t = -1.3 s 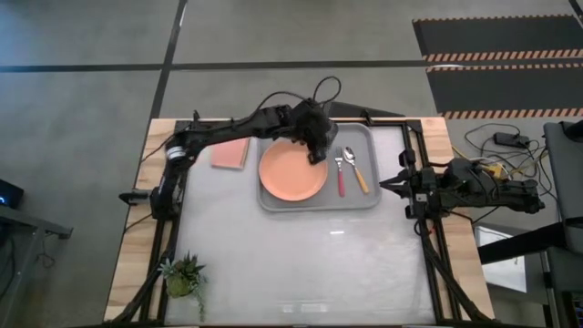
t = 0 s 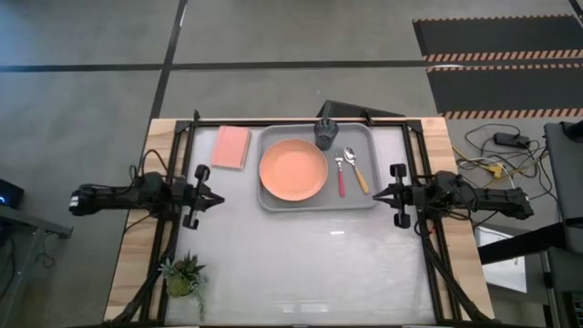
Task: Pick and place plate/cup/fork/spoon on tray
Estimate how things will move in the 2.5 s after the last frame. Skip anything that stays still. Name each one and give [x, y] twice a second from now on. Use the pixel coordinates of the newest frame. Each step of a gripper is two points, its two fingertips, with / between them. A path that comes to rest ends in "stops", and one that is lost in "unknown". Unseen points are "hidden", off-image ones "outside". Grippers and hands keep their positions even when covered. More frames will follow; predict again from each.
robot's left gripper: [221, 199]/[221, 199] [227, 202]/[227, 202] [231, 204]/[231, 204] [234, 206]/[234, 206] stops
robot's right gripper: [372, 200]/[372, 200] [369, 180]/[369, 179] stops

